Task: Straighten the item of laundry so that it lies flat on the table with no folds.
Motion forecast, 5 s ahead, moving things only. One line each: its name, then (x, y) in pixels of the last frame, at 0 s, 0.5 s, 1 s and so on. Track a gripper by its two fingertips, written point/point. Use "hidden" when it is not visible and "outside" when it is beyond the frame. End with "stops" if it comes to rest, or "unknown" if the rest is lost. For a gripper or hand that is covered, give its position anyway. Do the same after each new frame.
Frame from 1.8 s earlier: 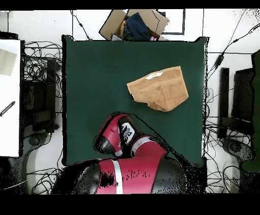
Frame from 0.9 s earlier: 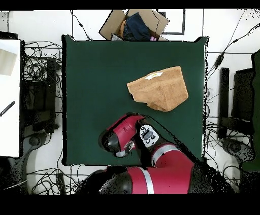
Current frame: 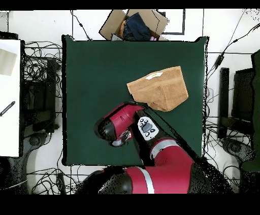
gripper: (125, 138)/(132, 136) (124, 133)/(131, 131) (123, 130)/(130, 129) (124, 128)/(131, 127) (122, 124)/(129, 122) (122, 118)/(129, 116) (124, 112)/(131, 110) (121, 110)/(127, 108) (115, 108)/(121, 105) (113, 101)/(118, 97) (116, 98)/(120, 93)

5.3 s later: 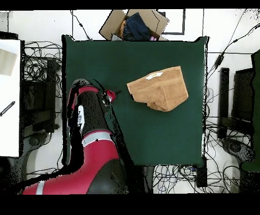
gripper: (117, 98)/(120, 92) (118, 104)/(120, 98) (124, 113)/(126, 107) (130, 120)/(131, 115) (132, 124)/(133, 118) (132, 121)/(133, 116) (133, 121)/(135, 116) (137, 122)/(139, 117) (134, 121)/(136, 115) (135, 121)/(137, 115) (140, 123)/(143, 118)

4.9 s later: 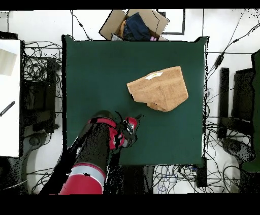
gripper: (139, 123)/(141, 117) (143, 125)/(145, 119) (140, 125)/(142, 119) (129, 127)/(132, 121) (122, 128)/(125, 123) (125, 136)/(127, 130) (130, 140)/(131, 135) (133, 142)/(134, 137) (134, 144)/(136, 139) (135, 147)/(137, 142) (134, 150)/(136, 146)

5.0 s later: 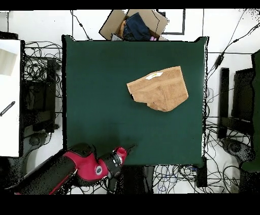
gripper: (134, 150)/(136, 146) (135, 152)/(137, 148) (135, 151)/(137, 147) (134, 147)/(136, 143) (131, 143)/(133, 139) (131, 139)/(134, 135) (130, 135)/(133, 131) (130, 134)/(132, 130) (130, 132)/(132, 128) (132, 130)/(134, 126) (133, 128)/(135, 124)

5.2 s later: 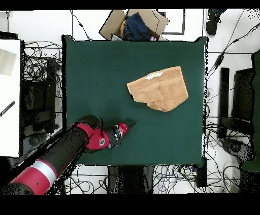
gripper: (133, 127)/(136, 123) (133, 126)/(136, 122) (133, 126)/(136, 122) (132, 125)/(135, 122) (130, 123)/(132, 119) (127, 121)/(130, 117) (127, 120)/(130, 116) (127, 119)/(130, 116) stops

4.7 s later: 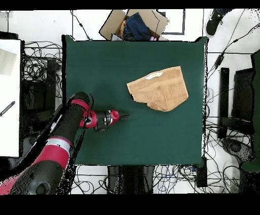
gripper: (127, 118)/(130, 115) (127, 117)/(129, 114) (127, 117)/(129, 114) (127, 117)/(129, 113) (127, 117)/(129, 112) (127, 116)/(129, 112) (126, 116)/(128, 111) (125, 115)/(128, 110) (124, 113)/(127, 108) (123, 111)/(125, 106) (121, 109)/(124, 105)

